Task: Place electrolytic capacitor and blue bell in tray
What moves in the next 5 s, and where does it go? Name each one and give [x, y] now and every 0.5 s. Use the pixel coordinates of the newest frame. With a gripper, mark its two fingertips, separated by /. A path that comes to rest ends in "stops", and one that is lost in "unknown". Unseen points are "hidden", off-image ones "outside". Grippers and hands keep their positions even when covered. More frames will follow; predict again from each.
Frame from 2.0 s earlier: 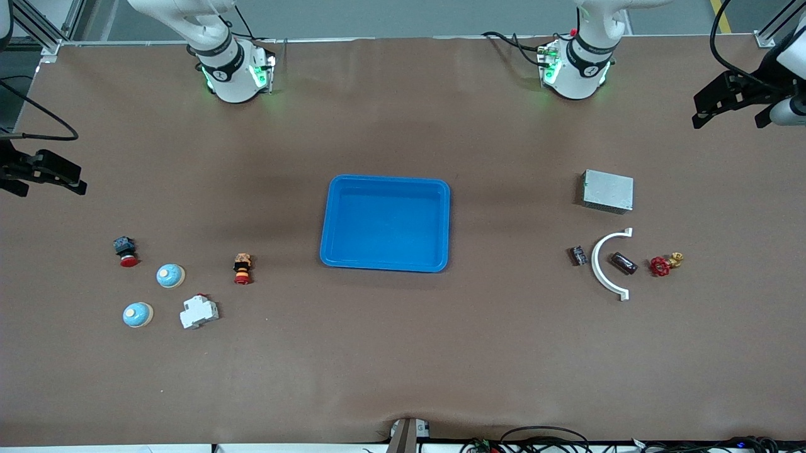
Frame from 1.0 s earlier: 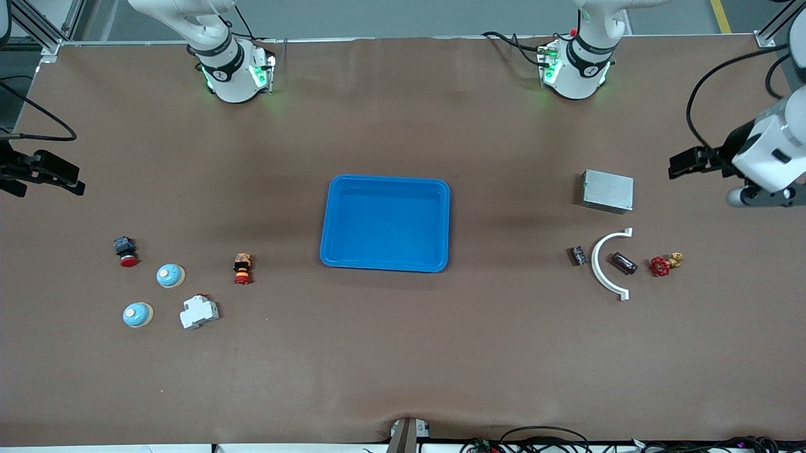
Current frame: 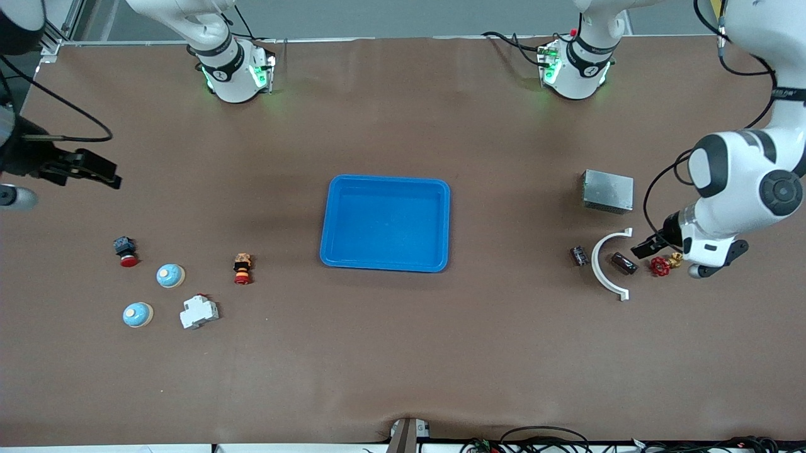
dark cylindrical capacitor: [623, 263] [623, 263] [623, 263] [612, 255] [594, 244] [519, 229] [452, 224] [428, 216] hidden hidden hidden
robot's left gripper: [635, 252]/[660, 235] [625, 266]/[643, 251] [621, 271]/[633, 261] [631, 268]/[639, 261] [592, 254]/[601, 247] [519, 239]/[528, 232] [454, 232]/[461, 223] [428, 219]/[435, 211] [422, 215]/[431, 203] [453, 239]/[472, 210] [525, 252]/[548, 223]
robot's right gripper: [72, 182]/[122, 184] [106, 207]/[154, 208] [147, 240]/[191, 240] [158, 245]/[199, 246] [154, 265]/[192, 257] [134, 279]/[169, 261] [145, 281]/[178, 265] [145, 282]/[175, 264] [151, 282]/[180, 264] [156, 280]/[185, 263] [160, 279]/[179, 266]

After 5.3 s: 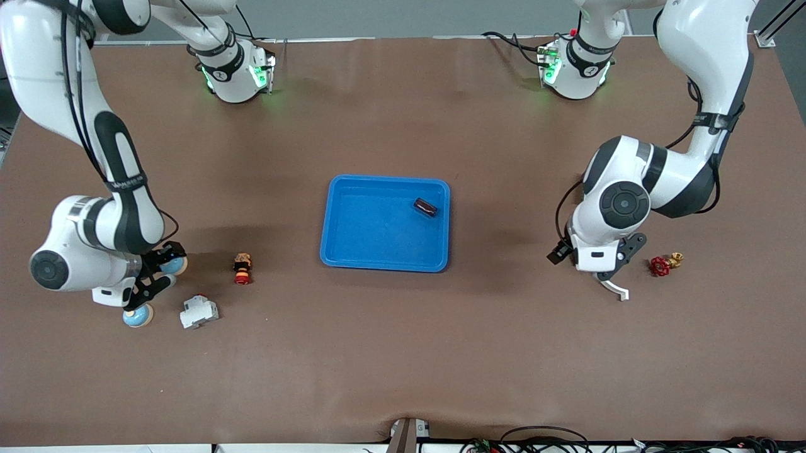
blue bell: [174, 264] [225, 225] [310, 210] [341, 211] [350, 211] [357, 211] stops
robot's left gripper: [557, 254]/[582, 228] [568, 260]/[591, 241] [580, 264]/[600, 248] [576, 265]/[596, 249] [569, 265]/[589, 249] [566, 260]/[584, 245] [568, 259]/[577, 251] [534, 257]/[543, 249] [462, 252]/[469, 242] [415, 239]/[423, 231] [413, 237]/[422, 229]
robot's right gripper: [163, 265]/[182, 252] [212, 221]/[238, 217] [300, 200]/[325, 204] [331, 202]/[354, 208] [341, 202]/[363, 207] [346, 203]/[367, 208] [349, 202]/[370, 208] [342, 197]/[373, 203] [235, 229]/[271, 222] [142, 281]/[179, 259] [118, 313]/[149, 287]

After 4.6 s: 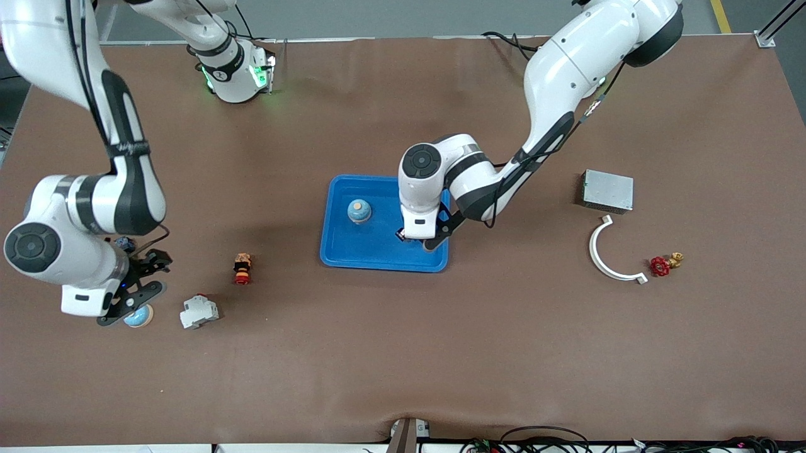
blue bell: [137, 315] [137, 315] [137, 315] [139, 312] [142, 310] [145, 307] [157, 294] [203, 268] [266, 249] [322, 242] [349, 240]
robot's left gripper: [413, 238]/[422, 230] [413, 238]/[422, 230] [410, 255]/[433, 232] [474, 273]/[503, 247] [591, 257]/[634, 238] [680, 235]/[734, 223] [696, 215]/[753, 204] [697, 191]/[755, 183] [703, 172]/[761, 166] [703, 163]/[762, 158] [697, 161]/[756, 157]
robot's right gripper: [130, 292]/[166, 269] [117, 320]/[147, 292] [109, 338]/[136, 308] [129, 323]/[153, 295] [128, 321]/[151, 293] [132, 319]/[148, 299] [147, 302]/[164, 284] [183, 266]/[206, 254] [256, 244]/[281, 240] [310, 236]/[334, 236] [348, 231]/[370, 232]

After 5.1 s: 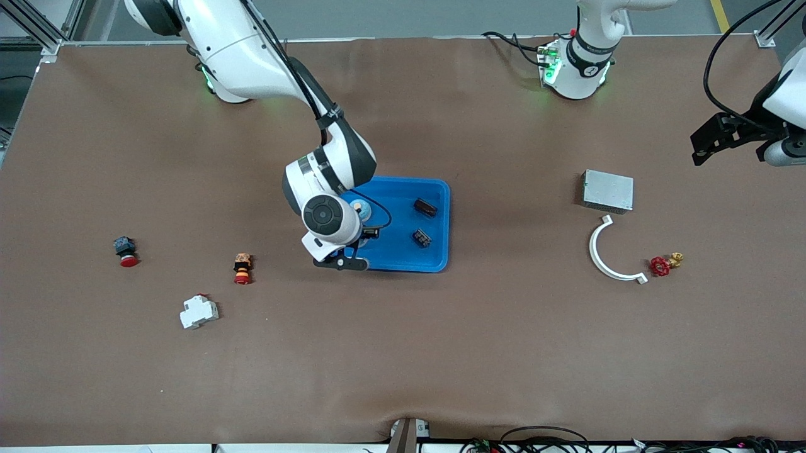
robot's left gripper: [697, 161]/[756, 157] [696, 160]/[755, 156] [683, 157]/[741, 154] [668, 153]/[724, 153] [665, 146]/[720, 146] [667, 144]/[722, 143] [667, 143]/[722, 143] [666, 138]/[722, 137] [667, 137]/[723, 137] [668, 138]/[724, 137] [673, 137]/[729, 136]
robot's right gripper: [346, 232]/[368, 233] [341, 239]/[363, 241] [336, 240]/[364, 243] [328, 222]/[362, 225] [264, 172]/[306, 174] [160, 154]/[204, 154] [92, 172]/[136, 171] [62, 184]/[111, 183] [67, 193]/[115, 192] [61, 195]/[110, 194] [61, 195]/[109, 194]

